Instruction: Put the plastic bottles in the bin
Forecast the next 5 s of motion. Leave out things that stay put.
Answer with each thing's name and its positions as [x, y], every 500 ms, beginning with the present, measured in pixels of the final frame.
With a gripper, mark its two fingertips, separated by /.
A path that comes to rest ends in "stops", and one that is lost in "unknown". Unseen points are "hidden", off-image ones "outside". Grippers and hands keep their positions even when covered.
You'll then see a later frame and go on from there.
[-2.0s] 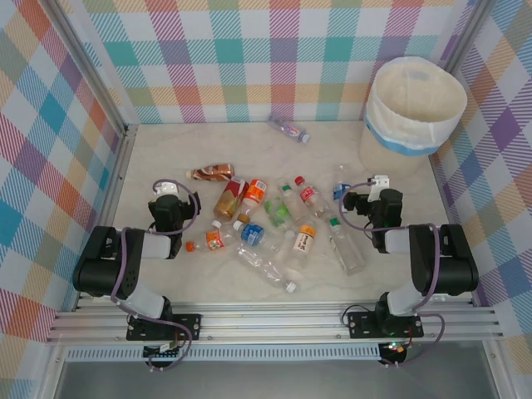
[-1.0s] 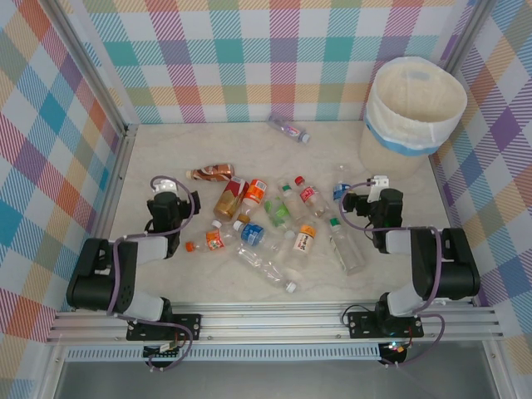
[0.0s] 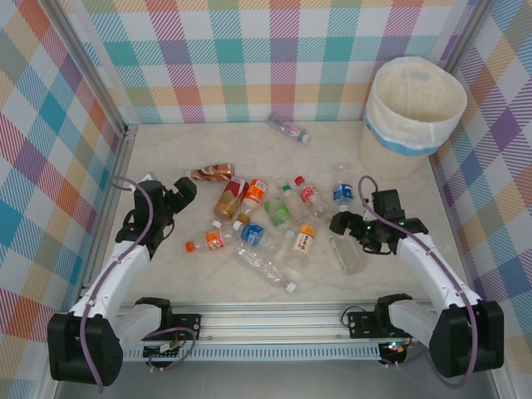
clear bottle with green neck band: [344, 244] [343, 244] [344, 241] [341, 215] [344, 157] [392, 79] [408, 65] [402, 84] hidden hidden hidden
robot's left gripper: [166, 202]/[187, 184] [166, 207]/[187, 188] [166, 209]/[187, 190] [165, 209]/[186, 190] [163, 211]/[184, 191] [161, 215]/[182, 194] [158, 224]/[179, 202] [158, 231]/[179, 209] [156, 241]/[178, 220] [176, 253]/[188, 225] [193, 253]/[195, 227]
robot's right gripper: [334, 226]/[358, 238] [330, 249]/[359, 256] [333, 249]/[354, 251] [333, 228]/[349, 231] [321, 163]/[335, 165] [369, 78]/[385, 82] [399, 80]/[414, 85] [381, 95]/[397, 100] [378, 93]/[402, 100] [374, 100]/[401, 108] [324, 143]/[346, 137]

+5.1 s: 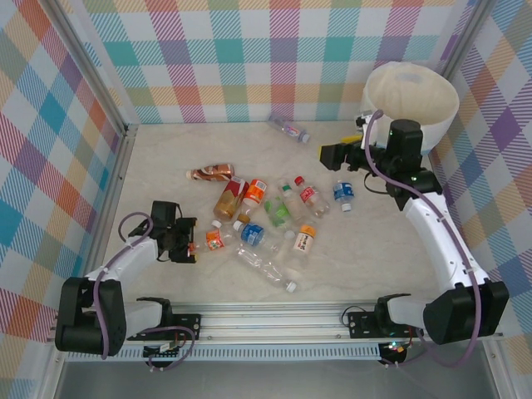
small bottle with orange cap and orange label: [213, 240] [217, 240] [213, 225] [233, 202] [251, 193] [257, 192] [283, 176] [337, 114] [372, 70] hidden hidden
robot's left gripper: [196, 253]/[196, 228] [200, 247]/[200, 239] [185, 231]/[187, 224] [223, 171]/[227, 167] [247, 175]/[251, 172] [239, 176]/[258, 166] [199, 180]/[222, 166] [179, 203]/[198, 183] [185, 199]/[203, 180] stops
robot's right gripper: [320, 148]/[341, 141] [307, 161]/[328, 152] [293, 177]/[314, 170] [250, 214]/[266, 202] [246, 205]/[257, 198] [250, 202]/[258, 198] [274, 186]/[283, 183] [330, 113]/[342, 111] [382, 74]/[396, 76] [418, 101]/[433, 105] [410, 99]/[434, 106]

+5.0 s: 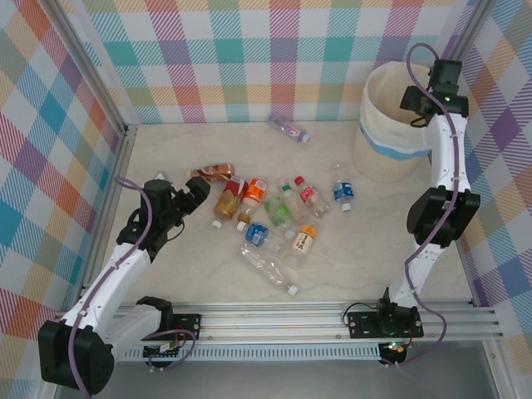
unlabelled clear bottle with white cap: [269, 268] [269, 268] [269, 268] [269, 268] [268, 267] [266, 264] [270, 245] [283, 207] [328, 128] [388, 73] hidden
robot's left gripper: [185, 203]/[203, 184] [185, 206]/[204, 187] [183, 209]/[202, 190] [182, 212]/[199, 191] [184, 215]/[201, 194] stops
robot's right gripper: [411, 99]/[435, 106] [374, 99]/[403, 104] [295, 182]/[315, 174] [253, 260]/[268, 242] [253, 271]/[267, 253] [251, 266]/[261, 253] [248, 255]/[257, 242] [259, 210]/[271, 199] [307, 124]/[323, 119] [381, 62]/[397, 63] [413, 57]/[432, 62]

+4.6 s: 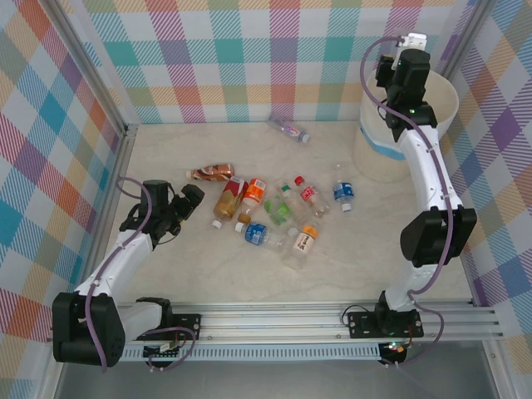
bottle with gold and red label: [230, 200] [230, 200] [230, 200] [230, 200] [230, 200] [230, 200] [230, 200] [230, 200] [234, 191] [253, 181] [257, 185]
robot's left gripper: [182, 217]/[199, 195] [182, 217]/[199, 197] [178, 217]/[198, 197] [181, 210]/[201, 191] [184, 207]/[204, 188] [210, 215]/[235, 208] [214, 207]/[237, 205] [218, 210]/[235, 209] [222, 203]/[239, 202] [242, 191]/[257, 193] [248, 194]/[263, 196]
robot's right gripper: [388, 58]/[405, 60] [418, 63]/[438, 69] [429, 74]/[458, 81] [384, 86]/[419, 87] [340, 145]/[364, 151] [320, 163]/[338, 167] [319, 162]/[338, 168] [317, 165]/[335, 171] [307, 165]/[324, 173] [274, 162]/[286, 172] [260, 162]/[270, 170]

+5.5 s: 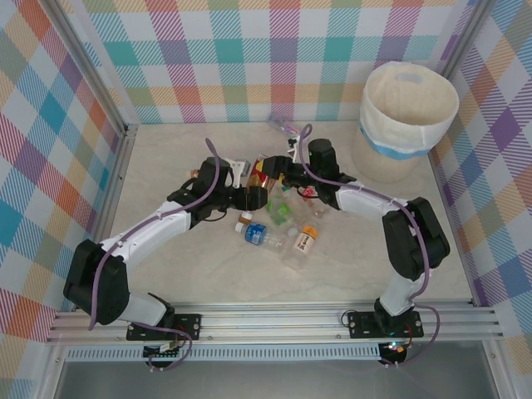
bottle with gold and red label: [258, 185] [298, 163] [354, 114] [399, 85] [413, 88] [412, 110] [411, 123] [410, 126] stops
robot's left gripper: [249, 194]/[266, 196] [234, 189]/[259, 190] [208, 209]/[234, 199] [208, 226]/[232, 214] [202, 229]/[225, 215] [197, 224]/[219, 208] [195, 215]/[216, 197] [193, 188]/[206, 164] [191, 185]/[197, 161] [192, 185]/[197, 162] [192, 185]/[196, 174]
robot's right gripper: [258, 167]/[266, 172] [299, 142]/[309, 147] [360, 103]/[372, 111] [418, 65]/[426, 79] [433, 76]/[436, 92] [438, 69]/[440, 95] [432, 76]/[435, 103] [408, 81]/[415, 107] [335, 149]/[350, 161] [337, 161]/[354, 172] [339, 163]/[357, 174]

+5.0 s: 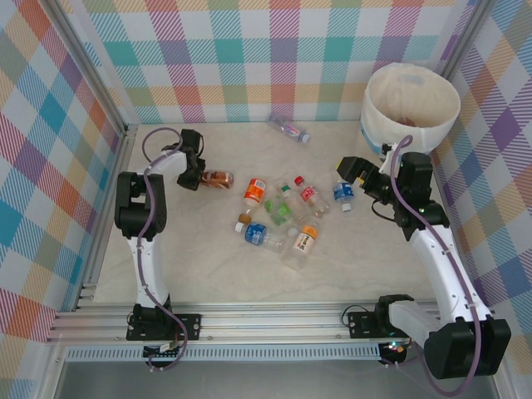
brown coffee bottle: [211, 179] [212, 182] [214, 186] [222, 191] [233, 194] [240, 194] [245, 192] [265, 184] [305, 157] [357, 98] [411, 76]
robot's left gripper: [192, 185]/[196, 174] [196, 175]/[201, 167] [200, 174]/[205, 167] [229, 175]/[234, 171] [234, 173]/[239, 170] [239, 176]/[244, 173] [237, 178]/[248, 169] [221, 176]/[237, 163] [200, 183]/[220, 170] [198, 192]/[220, 181] [193, 200]/[213, 187]
robot's right gripper: [339, 163]/[357, 174] [336, 165]/[354, 176] [307, 185]/[326, 193] [265, 203]/[283, 207] [240, 204]/[253, 207] [232, 206]/[244, 206] [234, 208]/[242, 209] [255, 198]/[265, 200] [292, 180]/[303, 182] [340, 111]/[353, 115] [388, 86]/[400, 94]

